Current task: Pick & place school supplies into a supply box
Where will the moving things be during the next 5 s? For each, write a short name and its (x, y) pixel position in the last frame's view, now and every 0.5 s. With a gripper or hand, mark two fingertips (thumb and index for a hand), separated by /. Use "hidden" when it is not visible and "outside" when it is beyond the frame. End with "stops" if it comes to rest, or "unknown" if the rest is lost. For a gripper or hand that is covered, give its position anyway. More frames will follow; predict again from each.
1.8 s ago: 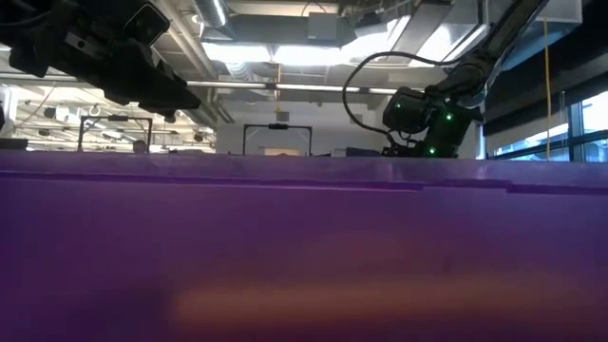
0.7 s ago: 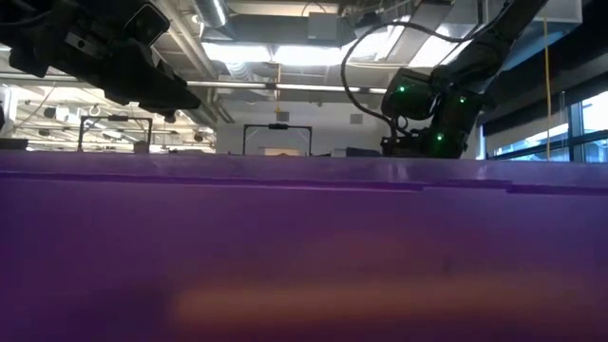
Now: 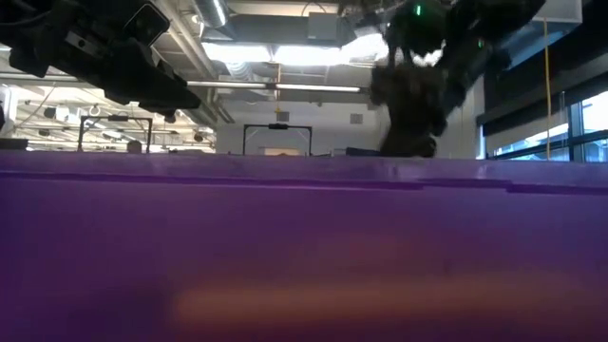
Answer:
translucent purple supply box: (304, 249) (304, 249) (303, 237) (302, 224) (300, 226) (298, 246) stops
robot's left gripper: (200, 103)/(197, 101) (202, 98)/(199, 96) (202, 98)/(199, 96) (202, 99)/(198, 97) (202, 98)/(199, 96) (202, 99)/(199, 96) (201, 100)/(198, 97) (202, 99)/(198, 96) (202, 99)/(198, 95) (209, 105)/(202, 96) (210, 118)/(197, 105)
robot's right gripper: (373, 174)/(373, 176) (343, 30)/(342, 37) (353, 92)/(349, 102) (387, 229)/(382, 235) (383, 230)/(378, 237) (396, 199)/(378, 224) (421, 17)/(390, 56) (454, 68)/(437, 86) (468, 142)/(460, 149) (498, 122)/(482, 132) (500, 106)/(483, 118)

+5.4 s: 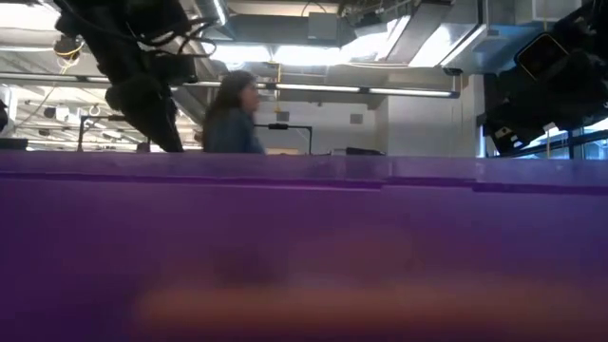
blue-handled scissors: hidden hidden hidden hidden hidden hidden hidden hidden hidden (219, 95) (283, 48)
robot's left gripper: (183, 154)/(179, 155) (179, 184)/(171, 187) (173, 213)/(166, 218) (174, 216)/(166, 222) (181, 214)/(178, 219) (184, 214)/(176, 220) (181, 216)/(177, 220) (177, 223)/(174, 224) (195, 199)/(193, 198) (252, 91)/(247, 82) (354, 13)/outside
robot's right gripper: (500, 107)/(483, 119) (500, 107)/(483, 119) (500, 110)/(484, 121) (501, 112)/(484, 124) (501, 112)/(484, 124) (502, 115)/(485, 125) (492, 132)/(479, 141) stops

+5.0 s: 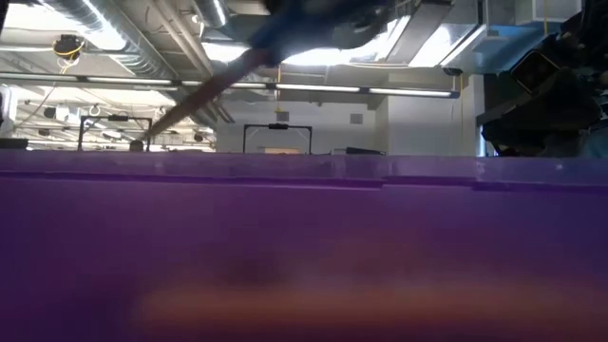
blue-handled scissors: (283, 48) (389, 65) hidden hidden hidden hidden hidden hidden hidden hidden hidden
hand on the left: outside outside outside outside outside outside outside outside outside (518, 145)/(530, 152) (563, 143)/(577, 149)
robot's left gripper: (354, 13)/outside (493, 31)/outside (525, 135)/(537, 121) (498, 177)/(509, 168) (392, 87)/(386, 67) (333, 80)/(324, 72) (266, 65)/(259, 55) (211, 62)/(201, 50) (208, 62)/(199, 50) (202, 79)/(192, 68) (194, 100)/(184, 90)
robot's right gripper: (492, 129)/(478, 139) (491, 129)/(478, 140) (491, 128)/(478, 139) (491, 128)/(478, 139) (490, 125)/(478, 137) (488, 115)/(476, 128) (488, 115)/(475, 128) (462, 102)/(455, 116) (380, 85)/(381, 96) (310, 117)/(313, 124) (309, 151)/(310, 154)

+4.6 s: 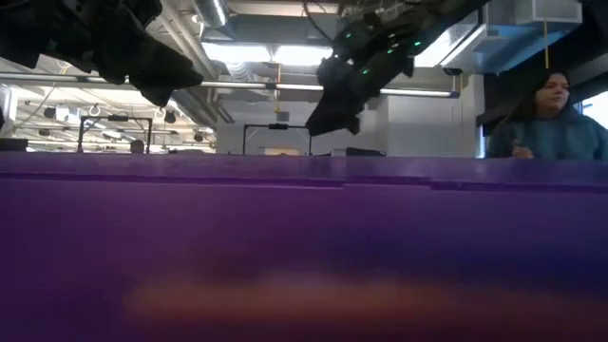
hand on the left: (518, 145)/(530, 152) (575, 143)/(589, 148) outside outside outside outside outside outside outside outside outside
robot's left gripper: (202, 79)/(192, 68) (193, 101)/(183, 92) (197, 102)/(188, 95) (202, 103)/(195, 99) stops
robot's right gripper: (305, 125)/(308, 132) (311, 156)/(313, 158) (315, 160)/(317, 163) (312, 158)/(317, 164) (317, 166)/(319, 167) (316, 178)/(318, 178) (324, 209)/(326, 206) (336, 218)/(337, 216) (342, 227)/(342, 225) (341, 227)/(341, 227) (339, 220)/(339, 220)

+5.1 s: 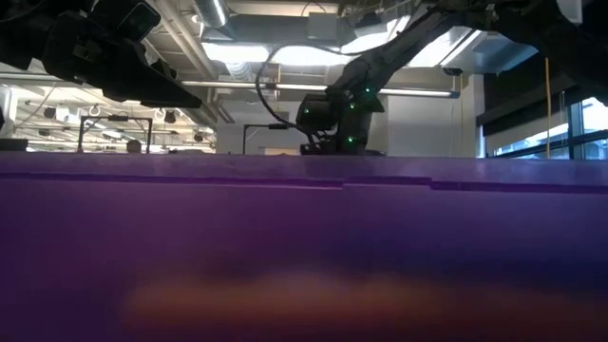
hand on the left: outside outside outside outside outside (343, 146)/(344, 142) (324, 141)/(326, 136) (307, 127)/(310, 120) (300, 105)/(301, 95) (294, 83)/(293, 70) (290, 64)/(287, 49)
hand on the right: outside outside outside outside outside outside outside (323, 121)/(319, 116) (322, 104)/(320, 93) (322, 83)/(321, 65) (322, 66)/(323, 43)
robot's left gripper: (202, 103)/(193, 100) (201, 103)/(193, 100) (201, 103)/(193, 100) (201, 103)/(193, 100) (201, 104)/(193, 99) (201, 105)/(194, 98) (201, 105)/(194, 98) (201, 105)/(194, 98) (200, 105)/(193, 97) (184, 132)/(179, 121) (184, 184)/(182, 177)
robot's right gripper: (334, 218)/(334, 218) (328, 219)/(328, 219) (317, 198)/(317, 198) (331, 181)/(331, 182) (349, 163)/(348, 164) (356, 210)/(356, 211) (358, 210)/(356, 213) (357, 188)/(352, 195) (364, 116)/(358, 125) (384, 100)/(381, 108) (455, 175)/(453, 179)

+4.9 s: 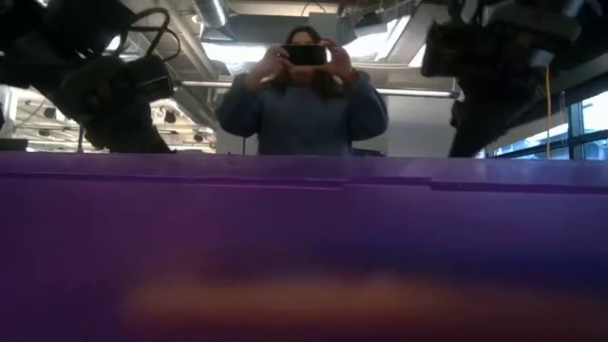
hand on the left: (290, 65)/(287, 49) (292, 64)/(289, 48) (294, 63)/(292, 47) (295, 63)/(294, 46) outside outside outside outside (292, 23)/(294, 12) (290, 71)/(294, 64) (288, 105)/(296, 107)
hand on the right: (321, 66)/(322, 43) (323, 66)/(325, 43) (326, 66)/(329, 43) (328, 66)/(332, 43) outside outside outside (335, 12)/(334, 1) (326, 23)/(323, 12) (320, 74)/(314, 67) (320, 109)/(314, 112)
robot's left gripper: (183, 175)/(181, 168) (193, 216)/(191, 211) (224, 234)/(224, 229) (224, 235)/(223, 229) (224, 234)/(223, 228) (216, 240)/(215, 234) (219, 231)/(217, 224) (220, 230)/(218, 223) (220, 230)/(218, 223) (220, 230)/(218, 224) (203, 208)/(201, 203)
robot's right gripper: (446, 165)/(444, 169) (479, 216)/(478, 219) (478, 231)/(477, 234) (457, 236)/(456, 239) (445, 239)/(444, 242) (435, 235)/(434, 238) (432, 233)/(432, 236) (433, 233)/(432, 236) (433, 233)/(433, 236) (433, 232)/(433, 235) (433, 222)/(432, 225)

